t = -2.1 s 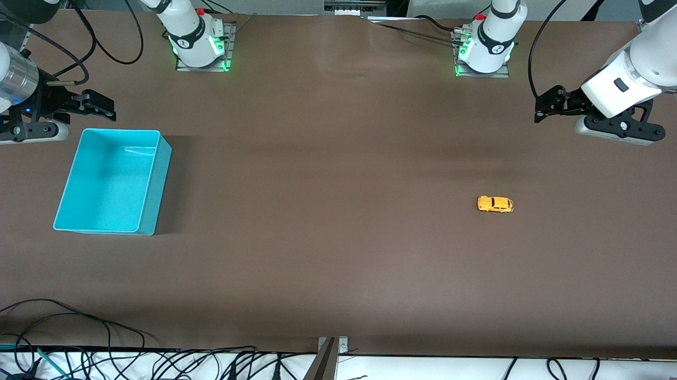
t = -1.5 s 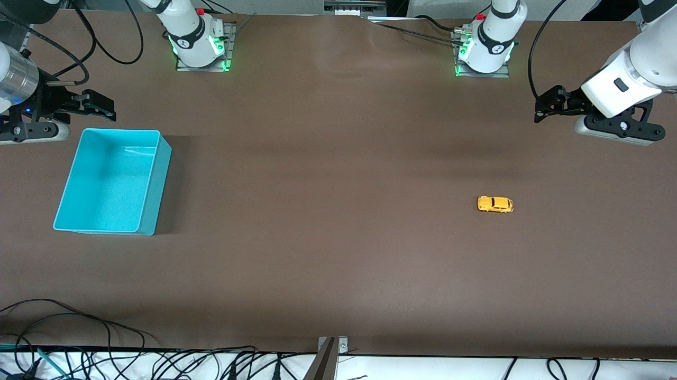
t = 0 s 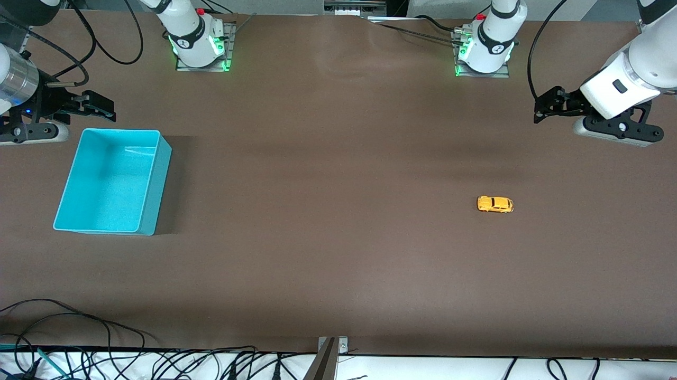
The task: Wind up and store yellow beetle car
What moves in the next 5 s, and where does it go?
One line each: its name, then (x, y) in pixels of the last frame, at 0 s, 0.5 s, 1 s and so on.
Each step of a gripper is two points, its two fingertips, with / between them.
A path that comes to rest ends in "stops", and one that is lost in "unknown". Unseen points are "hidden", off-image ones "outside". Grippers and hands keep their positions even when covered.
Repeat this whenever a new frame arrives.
yellow beetle toy car: (495, 204) (495, 204) (495, 204) (495, 204) (495, 204) (495, 204) (495, 204) (495, 204) (495, 204) (495, 204) (517, 206)
robot's left gripper: (537, 119)/(577, 127) (535, 119)/(574, 132) (544, 142)/(577, 163) (521, 178)/(541, 206) (502, 184)/(513, 211) (497, 186)/(503, 213) (498, 190)/(501, 216) (498, 193)/(500, 215) (499, 198)/(501, 211) (500, 198)/(501, 210) (521, 198)/(524, 211)

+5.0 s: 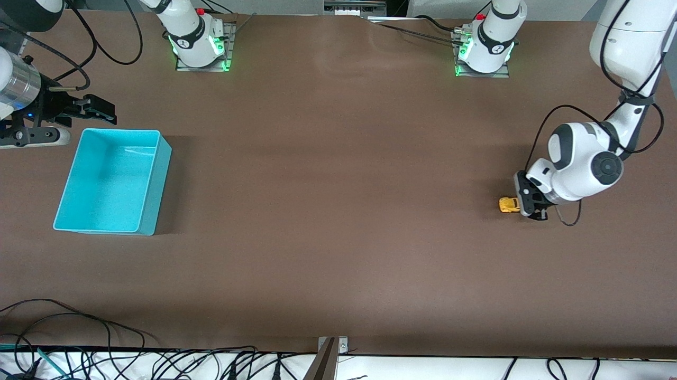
yellow beetle toy car: (517, 206) (548, 207) (558, 207) (559, 207) (563, 207) (519, 202) (403, 191) (253, 176) (193, 169) stops
robot's left gripper: (521, 198)/(524, 211) (553, 201)/(555, 214) (563, 202)/(565, 214) (565, 202)/(566, 214) (569, 201)/(571, 213) (577, 189)/(579, 215) (587, 174)/(593, 204) (590, 162)/(602, 195) (583, 148)/(603, 179) (561, 138)/(590, 164) (537, 134)/(576, 151)
robot's right gripper: (72, 123)/(113, 120) (72, 123)/(113, 120) (72, 123)/(113, 120) (72, 123)/(113, 120) (72, 123)/(113, 120) (71, 123)/(112, 120) (73, 123)/(114, 120) (73, 123)/(114, 120) (73, 123)/(114, 120) (81, 123)/(121, 119) (120, 136)/(157, 129)

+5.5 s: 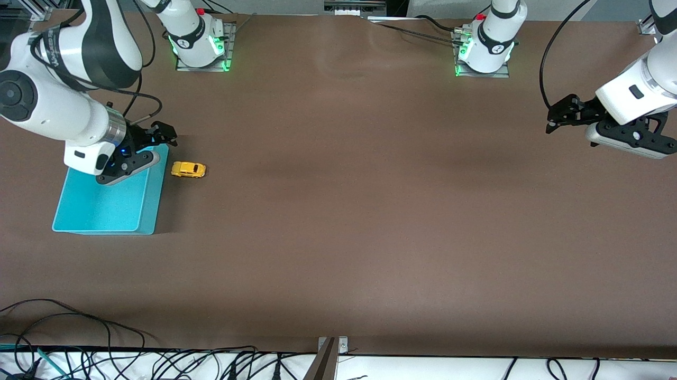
yellow beetle toy car: (188, 169) (188, 169) (188, 169) (188, 169) (188, 169) (189, 167) (185, 162) (153, 153) (124, 145) (113, 150) (105, 155)
robot's right gripper: (142, 158)/(172, 143) (160, 179)/(179, 154) (176, 177)/(190, 153) (177, 174)/(189, 151) (182, 176)/(193, 153) (187, 172)/(191, 161) (182, 168)/(186, 156) (161, 157)/(164, 143) (121, 153)/(120, 139) (102, 156)/(97, 144) (108, 160)/(101, 149)

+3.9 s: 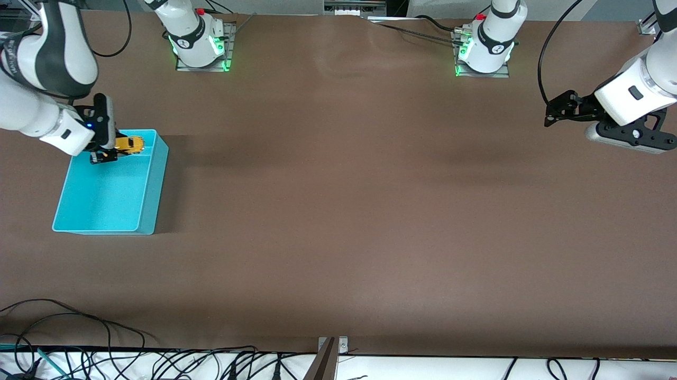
yellow beetle toy car: (126, 145) (114, 150) (104, 155) (110, 158) stops
robot's right gripper: (124, 153)/(123, 139) (103, 155)/(98, 142) (107, 160)/(100, 149) (114, 161)/(107, 152) (115, 162)/(108, 153) (110, 164)/(97, 146) (97, 167)/(86, 144) (94, 162)/(94, 130) (88, 155)/(107, 122) (94, 139)/(133, 119) (86, 118)/(130, 109)

